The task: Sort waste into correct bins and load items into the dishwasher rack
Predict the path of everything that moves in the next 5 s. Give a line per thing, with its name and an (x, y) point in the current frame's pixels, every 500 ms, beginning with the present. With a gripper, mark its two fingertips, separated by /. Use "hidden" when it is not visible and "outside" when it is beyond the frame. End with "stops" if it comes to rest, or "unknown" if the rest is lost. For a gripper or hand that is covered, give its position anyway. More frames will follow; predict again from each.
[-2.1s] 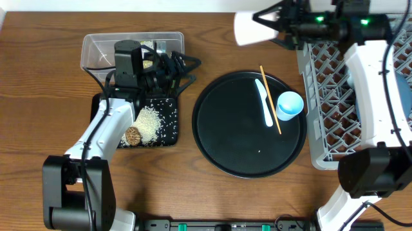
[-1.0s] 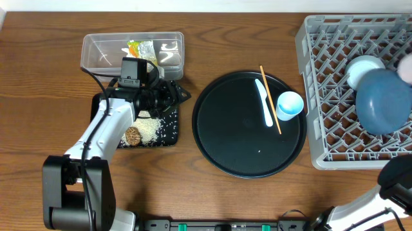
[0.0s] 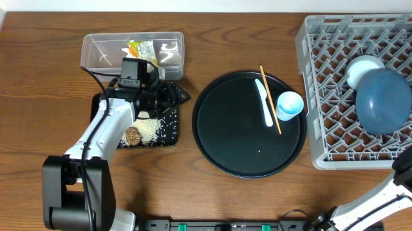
light blue cup: (290, 106) (290, 106) (290, 106) (290, 106) (290, 106) (290, 106) (290, 106) (290, 106) (289, 106) (286, 106) (281, 106)
left gripper: (191, 96)/(189, 98) (192, 95)/(191, 98) (209, 92)/(208, 105) (247, 97)/(247, 120) (257, 90)/(256, 115) (267, 85)/(261, 109) (277, 91)/(271, 113) (288, 93)/(282, 115) (288, 93)/(283, 113) (280, 97)/(276, 111) (278, 99)/(275, 109)

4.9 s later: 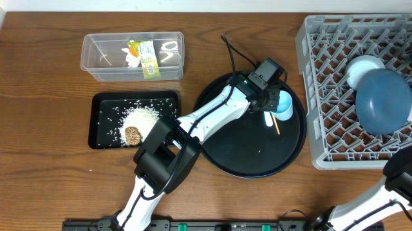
light blue cup: (281, 105) (281, 109) (278, 97) (266, 87) (244, 66) (233, 49) (237, 41) (239, 33) (242, 27) (247, 28) (247, 26)
left gripper: (279, 99)/(276, 109) (277, 101)/(275, 109) (266, 88)/(263, 95) (252, 81)/(249, 84) (230, 64)/(227, 67) (218, 50)/(215, 54) (221, 43)/(218, 47) (222, 35)/(219, 40) (225, 28)/(222, 34) (229, 29)/(227, 35) (229, 27)/(226, 34)
right gripper: outside outside outside outside outside (336, 44)/(343, 75) (279, 27)/(290, 53) (258, 19)/(265, 45) (250, 18)/(256, 45) stops

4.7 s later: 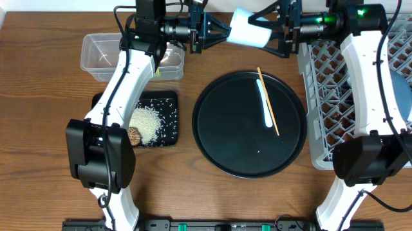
light blue cup: (249, 28) (245, 25) (242, 21) (238, 18) (239, 17) (242, 19) (244, 21) (240, 19) (238, 18) stops
left gripper: (231, 29)/(229, 35) (228, 26)/(225, 33) (224, 24)/(221, 30) (221, 21)/(218, 28) (221, 21)/(218, 27) (224, 22)/(221, 28) (225, 22)/(223, 28) (222, 21)/(220, 28) stops
right gripper: (248, 20)/(259, 46) (248, 15)/(257, 42) (247, 10)/(255, 39) (247, 6)/(254, 35) (248, 6)/(255, 34) (247, 4)/(257, 33) (247, 5)/(257, 33) (241, 9)/(247, 37) (238, 11)/(244, 36) (237, 11)/(246, 34) (237, 12)/(247, 31)

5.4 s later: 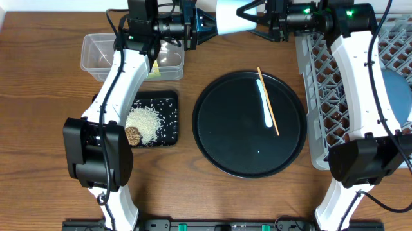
light blue cup: (237, 16) (236, 17) (235, 17) (246, 20) (259, 23) (307, 28) (366, 33) hidden hidden (409, 76) (409, 76)
left gripper: (221, 21)/(219, 30) (220, 21)/(219, 30) (220, 20)/(219, 31) (214, 26)/(213, 36) (206, 35)/(205, 41) (199, 47)/(198, 51) (197, 61)/(195, 64) (200, 66)/(199, 70) (204, 70)/(202, 74) (206, 71)/(204, 74) (212, 69)/(210, 76)
right gripper: (236, 12)/(247, 30) (236, 13)/(247, 30) (236, 14)/(247, 30) (245, 17)/(257, 31) (257, 21)/(270, 33) (305, 27)/(318, 38) (365, 31)/(377, 44) outside outside outside outside

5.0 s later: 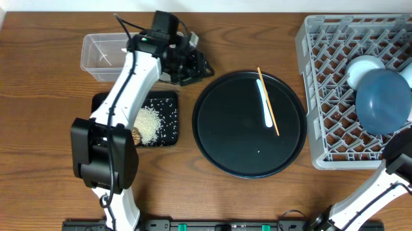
wooden chopstick: (268, 101) (268, 101) (268, 101) (268, 101) (268, 101) (268, 101) (268, 101) (268, 101) (268, 101) (267, 102) (276, 89)
left gripper: (212, 69)/(210, 76) (221, 70)/(220, 87) (209, 76)/(208, 94) (197, 79)/(198, 98) (196, 81)/(198, 101) stops
right gripper: outside (364, 28)/(384, 59) (293, 28)/(288, 51) (264, 52)/(263, 75) (261, 69)/(261, 89) (261, 77)/(262, 97) (261, 79)/(262, 98) (261, 80)/(262, 99) (261, 81)/(262, 99) (262, 82)/(264, 98) (271, 66)/(273, 83)

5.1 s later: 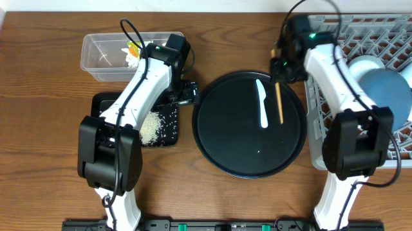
wooden chopstick: (277, 86) (319, 66) (330, 65) (318, 76) stops
light blue plastic knife: (262, 103) (262, 103) (262, 103) (262, 103) (262, 103) (262, 103) (262, 103) (260, 103) (266, 91) (278, 72) (285, 60)
right gripper: (273, 62)/(275, 80) (315, 41)/(314, 61) (326, 39)/(324, 59) (304, 41)/(302, 63) (262, 56)/(259, 76) (242, 82)/(242, 101) (248, 91)/(248, 108) (252, 92)/(253, 107) (261, 79)/(262, 94) (274, 57)/(275, 75) (282, 44)/(283, 64)

